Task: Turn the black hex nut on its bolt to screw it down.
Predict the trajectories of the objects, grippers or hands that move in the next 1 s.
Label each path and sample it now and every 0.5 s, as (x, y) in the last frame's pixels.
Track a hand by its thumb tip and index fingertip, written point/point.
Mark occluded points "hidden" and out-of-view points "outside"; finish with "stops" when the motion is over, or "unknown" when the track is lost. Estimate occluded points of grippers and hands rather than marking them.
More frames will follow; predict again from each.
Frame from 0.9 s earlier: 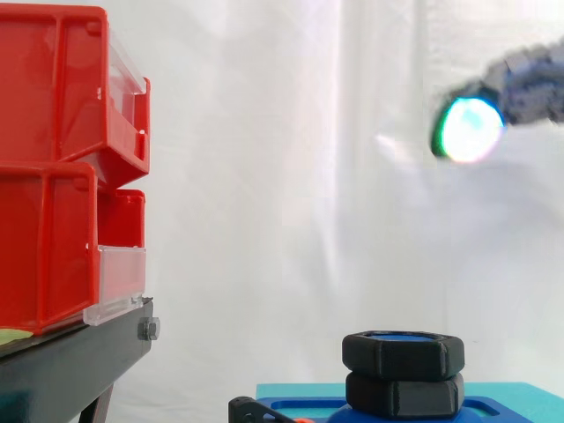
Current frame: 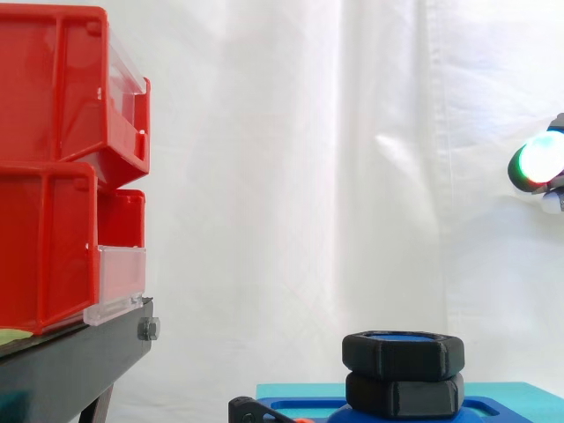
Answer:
robot hand: (531, 167)/(538, 159) (548, 204)/(555, 189) (550, 207)/(557, 193)

